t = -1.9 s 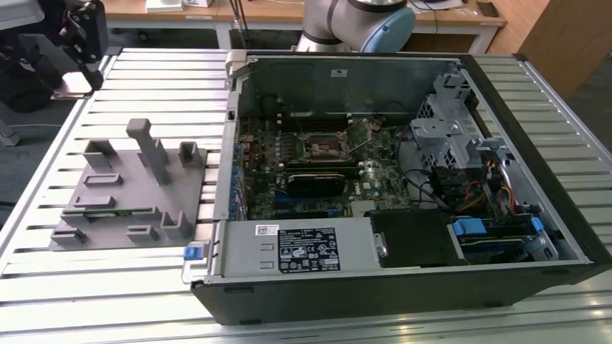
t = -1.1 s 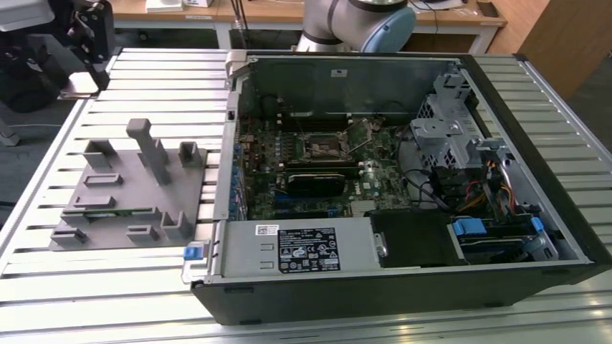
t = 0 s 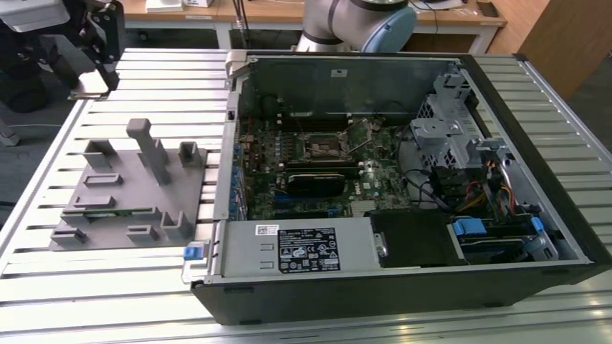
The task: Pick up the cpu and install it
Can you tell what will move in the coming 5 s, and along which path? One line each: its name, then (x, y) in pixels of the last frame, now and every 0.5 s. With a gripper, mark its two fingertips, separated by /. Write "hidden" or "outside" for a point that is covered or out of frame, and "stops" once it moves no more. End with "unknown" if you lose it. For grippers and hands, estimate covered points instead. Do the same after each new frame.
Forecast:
square silver CPU chip: (90, 86) (95, 86) (99, 86) (104, 86) (109, 86) (113, 86) (117, 86) (121, 86) (124, 86) (127, 86) (130, 86)
gripper: (116, 91)/(81, 91) (121, 91)/(86, 91) (126, 91)/(90, 91) (130, 91)/(95, 91) (134, 91)/(99, 91) (137, 91)/(103, 91) (141, 91)/(106, 91) (145, 91)/(110, 91) (148, 92)/(114, 91) (152, 92)/(117, 91) (155, 92)/(120, 91)

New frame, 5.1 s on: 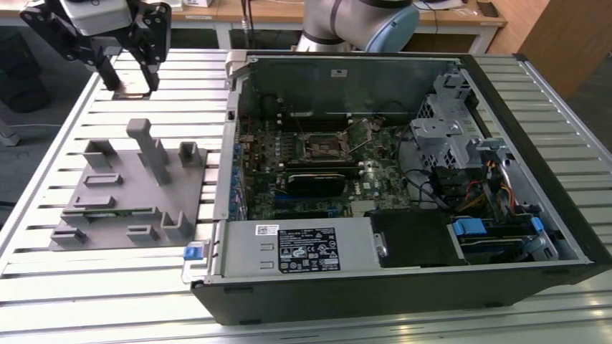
square silver CPU chip: (131, 86) (135, 86) (139, 86) (141, 86) (145, 86) (147, 86) (151, 86) (154, 86) (158, 86) (162, 86) (166, 86)
gripper: (156, 92)/(121, 91) (159, 91)/(125, 91) (162, 92)/(128, 91) (165, 92)/(131, 91) (168, 92)/(134, 91) (170, 92)/(136, 91) (173, 92)/(139, 91) (176, 92)/(141, 92) (178, 92)/(144, 92) (183, 92)/(149, 92) (186, 92)/(152, 92)

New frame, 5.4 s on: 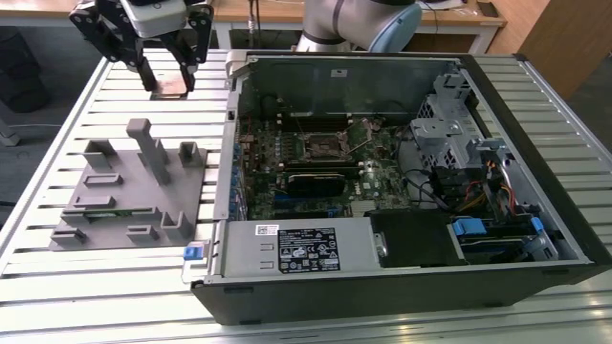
square silver CPU chip: (169, 86) (179, 86) (193, 86) (211, 87) (228, 87) (245, 86) (262, 84) (274, 82) (287, 80) (299, 78) (311, 76)
gripper: (190, 92)/(156, 92) (200, 92)/(167, 92) (214, 92)/(181, 92) (229, 93)/(196, 92) (246, 92)/(213, 92) (263, 92)/(231, 91) (278, 90)/(246, 89) (289, 86)/(259, 86) (301, 84)/(271, 83) (313, 82)/(284, 82) (324, 80)/(295, 80)

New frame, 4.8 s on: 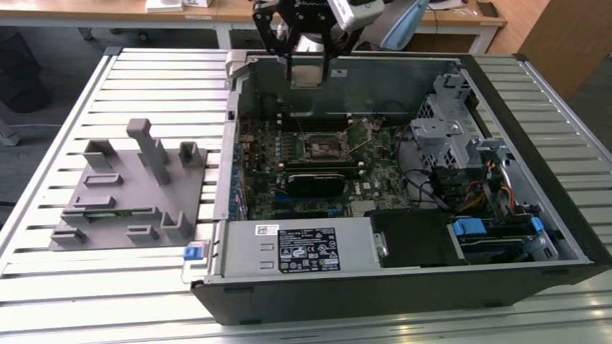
square silver CPU chip: (307, 76) (315, 75) (320, 75) stops
gripper: (320, 81)/(291, 81) (330, 79)/(301, 79) (334, 79)/(305, 79) (334, 79)/(305, 79) (334, 79)/(305, 78) (335, 80)/(306, 78) stops

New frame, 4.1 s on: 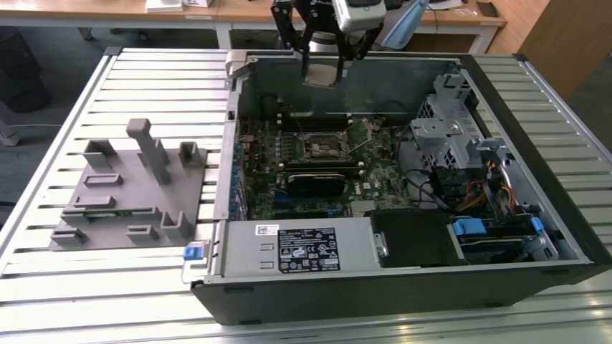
gripper: (336, 82)/(308, 77) (336, 83)/(309, 77) (337, 84)/(310, 76) (337, 86)/(311, 76) (337, 87)/(312, 76) (337, 89)/(313, 77) (336, 90)/(315, 77) (336, 91)/(315, 77) stops

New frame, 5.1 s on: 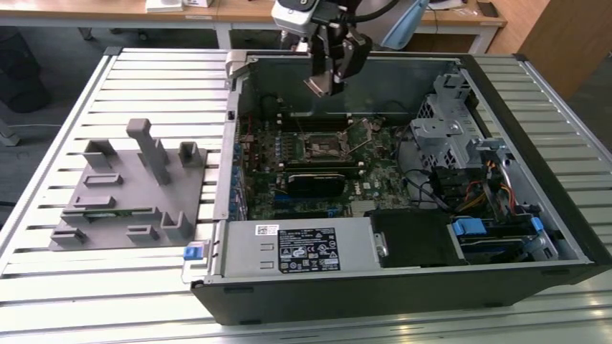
square silver CPU chip: (324, 84) (324, 85) (325, 86) (325, 88) (325, 90) (325, 92) (325, 94) (326, 96) (326, 98) (326, 100) (326, 103)
gripper: (334, 96)/(319, 80) (334, 97)/(320, 81) (333, 99)/(321, 82) (332, 102)/(322, 84) (330, 104)/(322, 87) (329, 106)/(323, 88) (329, 107)/(323, 90) (329, 110)/(324, 93) (328, 112)/(324, 95) stops

